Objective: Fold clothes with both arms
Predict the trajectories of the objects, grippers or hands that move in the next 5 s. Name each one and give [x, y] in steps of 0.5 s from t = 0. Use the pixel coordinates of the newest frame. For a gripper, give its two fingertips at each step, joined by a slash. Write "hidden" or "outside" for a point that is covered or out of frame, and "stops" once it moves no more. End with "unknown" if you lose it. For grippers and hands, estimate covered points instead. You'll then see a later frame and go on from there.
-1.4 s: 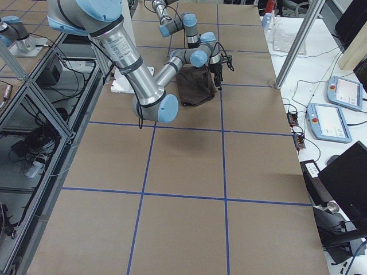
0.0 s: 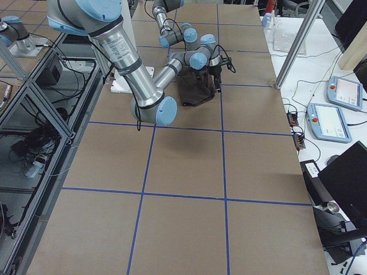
robot's left gripper: [197, 72]/[198, 80] [206, 69]/[208, 77] [215, 62]/[216, 70] [211, 53]/[211, 60] [203, 39]/[201, 44] [204, 18]/[200, 24] outside/[202, 5] outside outside outside outside
robot's right gripper: [220, 84]/[220, 92] [219, 85]/[219, 93] [219, 84]/[219, 92] [215, 79]/[215, 89] [212, 87]/[214, 98] [209, 111]/[214, 123] [197, 145]/[202, 161] [183, 167]/[184, 185] [179, 171]/[179, 191] stops

